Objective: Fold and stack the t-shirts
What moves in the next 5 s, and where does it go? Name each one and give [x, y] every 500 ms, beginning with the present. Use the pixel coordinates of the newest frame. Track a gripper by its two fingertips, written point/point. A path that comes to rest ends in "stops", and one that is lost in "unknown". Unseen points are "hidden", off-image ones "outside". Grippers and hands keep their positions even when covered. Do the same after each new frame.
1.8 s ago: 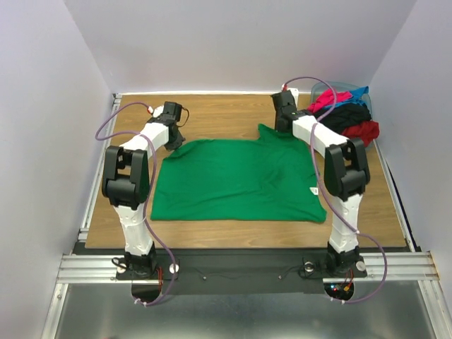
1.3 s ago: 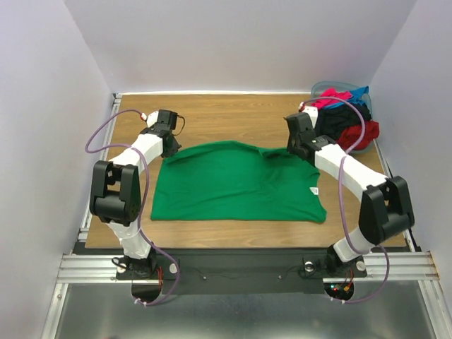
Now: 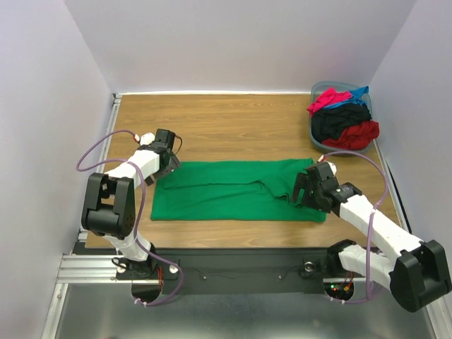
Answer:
green t-shirt: [239, 191] [239, 191] [239, 191] [239, 191] [239, 191] [239, 191] [239, 191] [236, 191] [235, 191] [236, 189] [235, 175]
robot's left gripper: [152, 181]/[172, 169] [162, 166]/[182, 154] [162, 183]/[182, 171] [163, 182]/[183, 170] [162, 181]/[182, 169] [161, 180]/[182, 168] [163, 175]/[183, 163] [164, 178]/[184, 166] [169, 173]/[189, 163] [175, 181]/[195, 171] [194, 195]/[214, 185]
robot's right gripper: [292, 199]/[314, 205] [267, 188]/[288, 190] [265, 196]/[281, 199] [269, 191]/[269, 191] [267, 193]/[267, 193] [248, 201]/[268, 206] [242, 186]/[262, 187] [242, 197]/[263, 198] [252, 181]/[273, 183] [285, 192]/[306, 200] [259, 142]/[279, 143]

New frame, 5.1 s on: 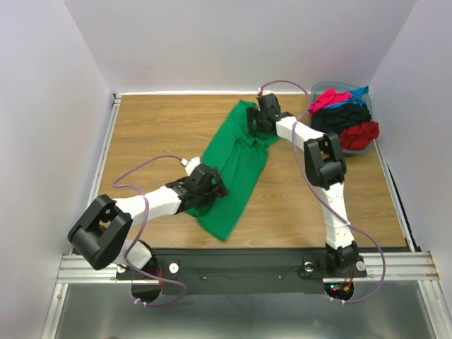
green t-shirt: [234, 169] [237, 162] [237, 162] [237, 162] [237, 162] [239, 168] [240, 170] [240, 159] [239, 149] stops
robot's left gripper: [209, 202]/[228, 193] [234, 211]/[257, 205] [207, 211]/[229, 202] [194, 223]/[214, 213] [208, 219]/[209, 219] [211, 223]/[212, 223] [214, 228]/[215, 228] [219, 196]/[220, 196] [214, 162]/[215, 162] [212, 151]/[213, 151] [202, 151]/[223, 145]
robot's right gripper: [249, 128]/[268, 126] [236, 115]/[252, 105] [252, 101]/[273, 96] [260, 207]/[280, 208] [255, 222]/[274, 223] [267, 228]/[267, 228] [273, 234]/[273, 234] [267, 195]/[267, 195] [267, 158]/[267, 158] [265, 147]/[265, 147] [252, 143]/[271, 145]

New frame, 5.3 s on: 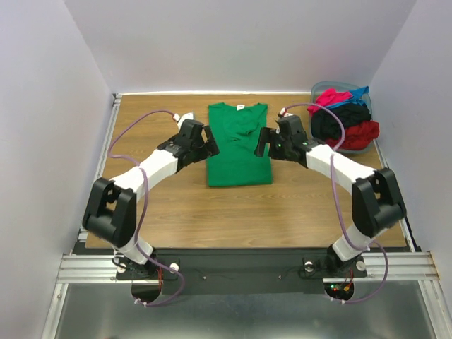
green t-shirt: [239, 145] [239, 145] [240, 148] [244, 163] [249, 168] [252, 162] [252, 158] [252, 153] [251, 149] stops
robot's left gripper: [197, 157]/[218, 150] [201, 183]/[219, 175] [215, 184]/[216, 184] [223, 206]/[223, 206] [230, 196]/[230, 196] [226, 170]/[226, 170] [224, 153]/[224, 153] [221, 140]/[221, 140] [208, 134]/[226, 125] [230, 140]/[248, 134] [226, 155]/[244, 149]
robot's right gripper: [255, 153]/[276, 155] [259, 179]/[274, 185] [266, 186]/[267, 186] [277, 202]/[277, 202] [287, 189]/[287, 189] [290, 163]/[290, 163] [285, 143]/[285, 143] [279, 130]/[279, 130] [269, 121]/[287, 129] [260, 129]/[277, 136] [258, 139]/[274, 144]

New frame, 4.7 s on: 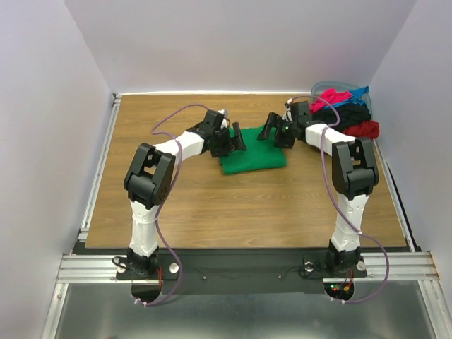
green t-shirt: [251, 149] [251, 149] [251, 149] [249, 147] [216, 138] [162, 120] [145, 118] [141, 119] stops
robot's left gripper: [227, 153]/[246, 148] [221, 157]/[240, 151] [207, 151]/[227, 147] [221, 143]/[221, 143] [191, 128]/[191, 128] [141, 106]/[141, 106] [110, 103]/[129, 104] [128, 66]/[154, 62] [195, 159]/[219, 154] [188, 188]/[211, 180] [181, 188]/[203, 178]
robot's right gripper: [258, 139]/[274, 145] [264, 138]/[282, 141] [302, 160]/[320, 169] [302, 165]/[321, 175] [307, 167]/[328, 178] [315, 163]/[336, 175] [313, 167]/[334, 178] [313, 164]/[334, 175] [312, 165]/[333, 176] [307, 174]/[327, 186] [308, 173]/[328, 184]

